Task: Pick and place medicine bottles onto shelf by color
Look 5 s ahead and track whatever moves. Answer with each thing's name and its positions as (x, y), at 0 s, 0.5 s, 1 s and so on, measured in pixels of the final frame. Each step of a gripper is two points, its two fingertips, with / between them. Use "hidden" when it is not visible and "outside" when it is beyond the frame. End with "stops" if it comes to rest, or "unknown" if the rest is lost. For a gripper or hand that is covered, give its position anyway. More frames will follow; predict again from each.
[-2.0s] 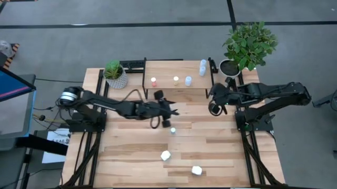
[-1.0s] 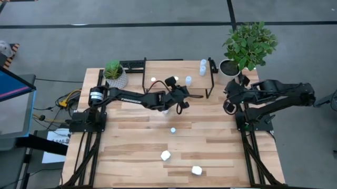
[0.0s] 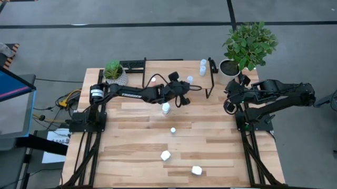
robot's left gripper: (189, 83)/(189, 83) (189, 95)/(189, 95) (161, 103)/(161, 103) (147, 97)/(147, 97) (145, 90)/(145, 90) stops
robot's right gripper: (224, 92)/(225, 90) (219, 94)/(220, 92) (202, 97)/(203, 96) (191, 96)/(192, 96) (181, 89)/(182, 89) (183, 83)/(183, 83) (185, 83)/(185, 83) (192, 84)/(192, 84) (188, 87)/(189, 87) (183, 85)/(183, 85) (187, 80)/(187, 80)

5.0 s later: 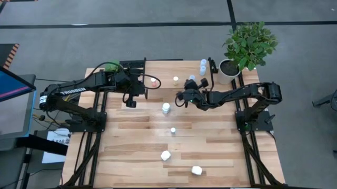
pale blue bottle: (192, 80) (196, 78) (201, 76) stops
robot's left gripper: (145, 90)/(145, 90) (145, 90)/(145, 90) (147, 91)/(147, 91) (147, 91)/(147, 91) (147, 91)/(147, 91) (149, 88)/(149, 91) (150, 80)/(151, 86) (151, 75)/(152, 81) (152, 76)/(153, 82) (152, 77)/(154, 83) (154, 78)/(156, 84)
robot's right gripper: (187, 80)/(187, 80) (192, 80)/(192, 80) (197, 78)/(197, 78) (198, 79)/(198, 79) (191, 84)/(192, 84) (181, 90)/(184, 84) (184, 92)/(188, 84) stops

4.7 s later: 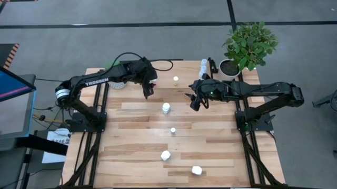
pink bottle with white cap: (154, 82) (156, 81) (158, 80) (164, 79) (166, 78) (166, 79) (167, 80) stops
robot's left gripper: (154, 78)/(155, 85) (154, 79)/(155, 84) (159, 78)/(160, 80) (165, 77)/(166, 79) (168, 76)/(168, 78) (167, 75)/(168, 77) (168, 78)/(169, 80) (169, 80)/(170, 82) stops

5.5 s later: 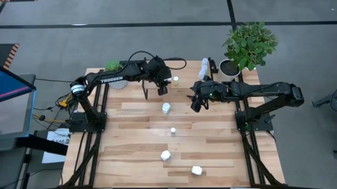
robot's left gripper: (170, 79)/(171, 82) (169, 79)/(170, 83) (167, 77)/(168, 81) (168, 77)/(169, 80) (168, 77)/(169, 80) (169, 78)/(170, 82) (170, 78)/(170, 84) (170, 73)/(172, 82) (167, 70)/(169, 79) (152, 82)/(153, 90) (139, 88)/(141, 97)
robot's right gripper: (187, 96)/(190, 88) (187, 96)/(191, 88) (187, 97)/(191, 89) (187, 97)/(191, 89) (187, 97)/(191, 89) (187, 97)/(191, 89) (187, 97)/(191, 89) (188, 97)/(191, 89) (188, 98)/(191, 90) (190, 123)/(191, 115) (183, 133)/(184, 125)

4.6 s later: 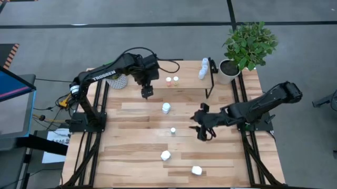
teal bottle with white cap: (173, 131) (173, 131) (173, 131) (173, 131) (173, 131) (173, 131) (172, 126) (171, 114) (182, 90) (183, 82) (182, 81)
robot's left gripper: (149, 83)/(151, 91) (138, 89)/(140, 98) (127, 91)/(129, 100) (123, 96)/(126, 104) (124, 96)/(127, 105) (124, 96)/(127, 105) (124, 96)/(127, 105) (126, 96)/(128, 104) (127, 95)/(130, 104) stops
robot's right gripper: (189, 126)/(190, 118) (182, 133)/(183, 125) (176, 135)/(177, 127) (172, 133)/(173, 125) (171, 134)/(172, 126) (172, 134)/(173, 126) (171, 132)/(172, 128) (168, 116)/(169, 112) (179, 91)/(181, 88) (181, 82)/(183, 79) (180, 81)/(182, 78)

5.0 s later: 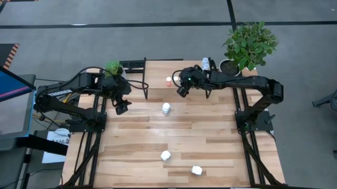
large white bottle: (196, 171) (196, 171) (196, 171) (196, 171) (196, 171) (196, 171) (196, 170) hidden hidden (163, 121) (163, 121)
robot's left gripper: (129, 94)/(131, 103) (129, 94)/(131, 103) (129, 94)/(131, 103) (129, 94)/(131, 103) (129, 94)/(131, 103) (130, 95)/(133, 104) (136, 98)/(138, 107) (140, 99)/(141, 107) (139, 99)/(140, 108) (135, 100)/(137, 108) (132, 110)/(134, 118)
robot's right gripper: (180, 81)/(182, 78) (179, 82)/(183, 77) (179, 82)/(183, 76) (182, 83)/(186, 77) (203, 122)/(206, 115) (213, 163)/(217, 156) (201, 180)/(205, 174) (188, 159)/(191, 154) (171, 132)/(175, 128) (176, 126)/(179, 122) (209, 139)/(211, 133)

